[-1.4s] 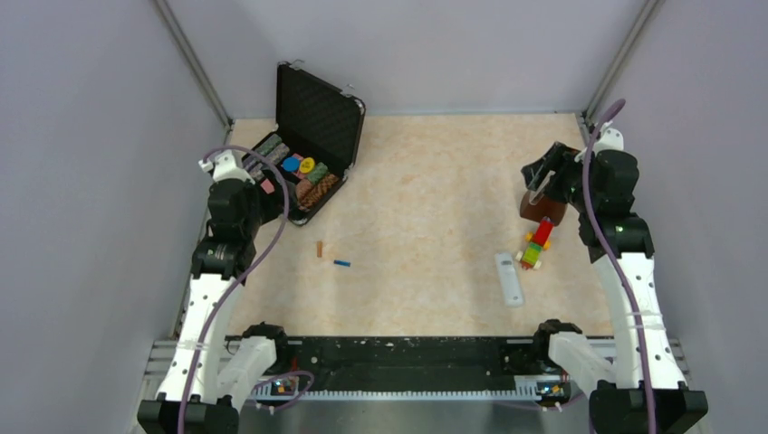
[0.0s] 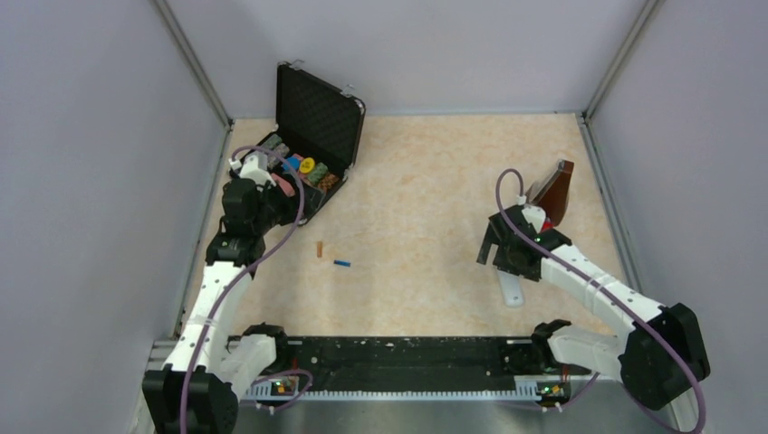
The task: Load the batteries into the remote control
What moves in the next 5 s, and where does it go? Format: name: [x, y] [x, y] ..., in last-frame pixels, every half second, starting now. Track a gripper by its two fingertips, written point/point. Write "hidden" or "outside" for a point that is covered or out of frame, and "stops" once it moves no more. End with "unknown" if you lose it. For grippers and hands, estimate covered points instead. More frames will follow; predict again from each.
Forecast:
white remote control: [509, 279] [485, 267] [461, 255] [434, 241] [401, 237] [395, 241] [394, 244] [389, 225] [376, 199] stops
robot's left gripper: [296, 202]/[322, 192] [294, 202]/[320, 191] [316, 202]/[339, 196] [350, 212]/[367, 206] [377, 211]/[390, 198] [380, 230]/[391, 221] [384, 234]/[388, 231] [381, 215]/[385, 213] [367, 196]/[371, 195] stops
robot's right gripper: [487, 260]/[522, 271] [493, 272]/[523, 285] [495, 271]/[510, 275] [428, 237]/[438, 238] [386, 233]/[394, 227] [384, 237]/[393, 230] [382, 242]/[391, 234] [393, 244]/[416, 233] [408, 204]/[419, 209] [405, 204]/[411, 208] [402, 204]/[408, 207]

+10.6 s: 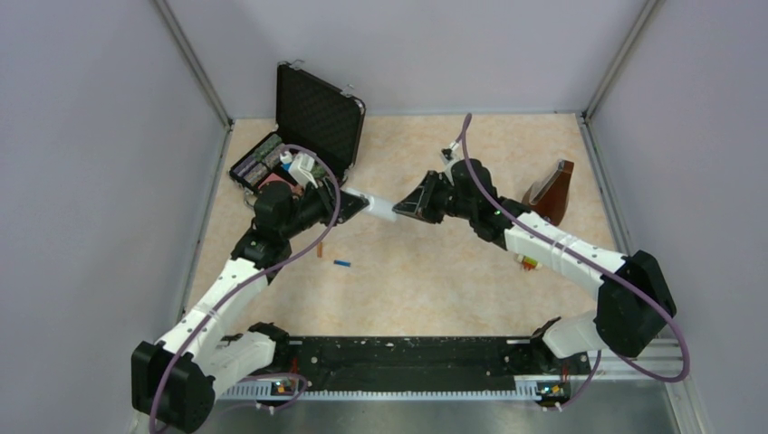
white remote control: [370, 204] [368, 210] [366, 218] [365, 225] [373, 225] [385, 226] [386, 224] [380, 205] [370, 194] [347, 204] [286, 225]
white battery cover: [385, 210] [401, 227] [420, 246] [436, 263] stops
robot's left gripper: [364, 201]/[368, 201] [360, 198]/[365, 197] [358, 211]/[363, 210] [359, 220]/[364, 218] [365, 214]/[369, 215] [380, 218]/[382, 220] [380, 215]/[381, 217] [376, 197]/[382, 200] [372, 175]/[376, 174] [350, 181]/[354, 180] [261, 203]/[269, 200]
robot's right gripper: [393, 208]/[396, 210] [389, 204]/[391, 206] [385, 203]/[386, 205] [394, 215]/[397, 217] [394, 230]/[411, 228] [390, 237]/[400, 224] [391, 246]/[392, 242] [382, 229]/[382, 227] [369, 217]/[370, 216] [367, 204]/[375, 207] [344, 239]/[356, 245]

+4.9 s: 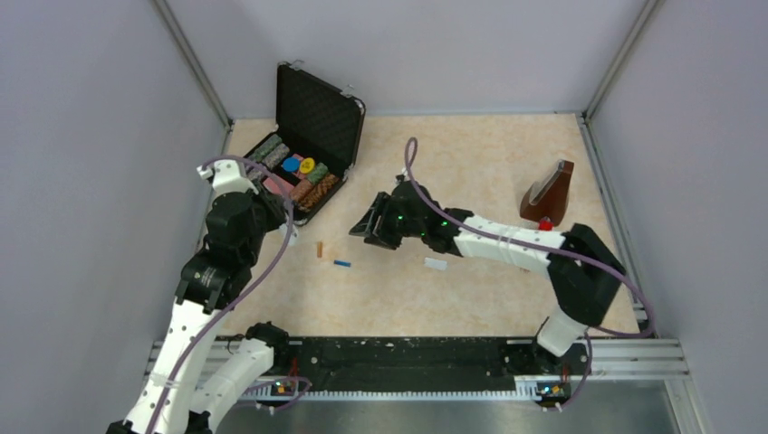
white remote control: [286, 225] hidden hidden hidden hidden hidden [312, 220] [350, 199] [362, 196] stops
blue battery: [342, 263] hidden hidden hidden hidden hidden [370, 219] [373, 209] [369, 203] stops
robot's left gripper: [270, 199]/[278, 196] [242, 222]/[249, 218] [238, 229]/[245, 224] [216, 233]/[223, 227] [204, 236]/[211, 230] [229, 226]/[236, 221] [313, 192]/[319, 191] [356, 178]/[360, 177] [364, 177]/[367, 174] [363, 184]/[367, 181] [360, 183]/[363, 179]
robot's right gripper: [351, 232]/[363, 239] [330, 246]/[345, 242] [342, 266]/[351, 255] [340, 270]/[346, 259] [342, 263]/[343, 262] [361, 257]/[362, 255] [373, 221]/[374, 220] [376, 211]/[377, 209] [370, 204]/[371, 203] stops

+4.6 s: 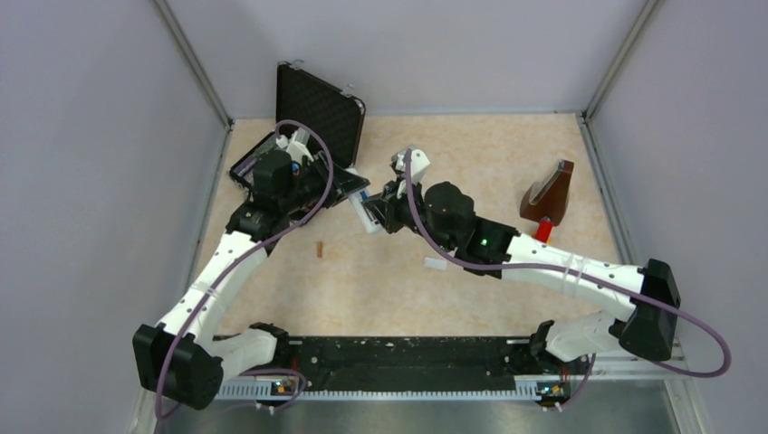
white remote control: [362, 200] [362, 200] [361, 200] [360, 201] [357, 203] [356, 203] [357, 201] [359, 189] stops
robot's left gripper: [363, 184]/[367, 181] [360, 185]/[363, 180] [361, 185]/[364, 180] [360, 185]/[363, 181] [358, 188]/[361, 184] [356, 189]/[360, 184] [356, 188]/[360, 184] [357, 174]/[361, 170] stops
robot's right gripper: [366, 199]/[367, 198] [369, 204]/[371, 202] [369, 199]/[370, 198] [368, 203]/[369, 202] [365, 207]/[367, 205] [362, 208]/[367, 204] [364, 211]/[385, 200] [382, 178]/[410, 183] [373, 181]/[389, 208] [366, 178]/[377, 210] [364, 180]/[372, 210]

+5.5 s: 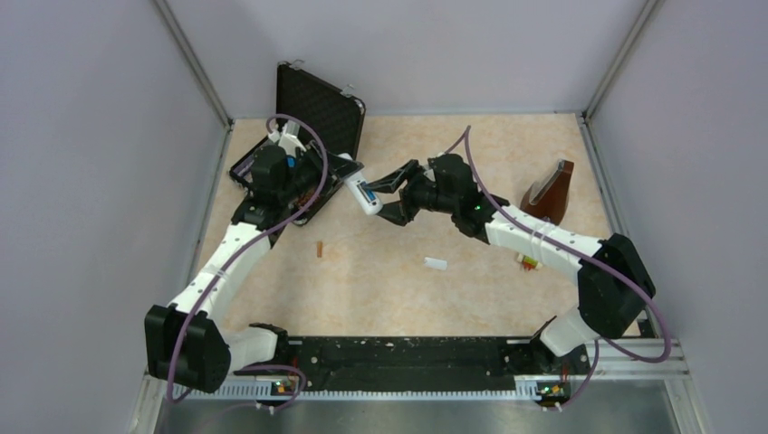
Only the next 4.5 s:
white remote control: [360, 185] [359, 183] [359, 183] [363, 187] [360, 185] [359, 186] [334, 186] [292, 193] [252, 217] [226, 235]
blue battery: [368, 192] [366, 189] [365, 188] [369, 195] [368, 194] [367, 194] [342, 192] [300, 198] [260, 221] [233, 238]
robot's left gripper: [359, 168]/[362, 165] [357, 167]/[360, 163] [357, 168]/[360, 164] [361, 170]/[364, 166] [360, 169]/[362, 166] [356, 167]/[359, 164] [346, 170]/[349, 166] [273, 173]/[279, 169] [228, 199]/[234, 193] [196, 220]/[202, 213]
robot's right gripper: [364, 189]/[369, 208] [363, 192]/[368, 207] [365, 192]/[369, 207] [363, 182]/[370, 210] [363, 187]/[367, 203] [363, 186]/[366, 200] [363, 185]/[373, 213] [349, 200]/[369, 206] [320, 236]/[343, 230] [313, 246]/[330, 241]

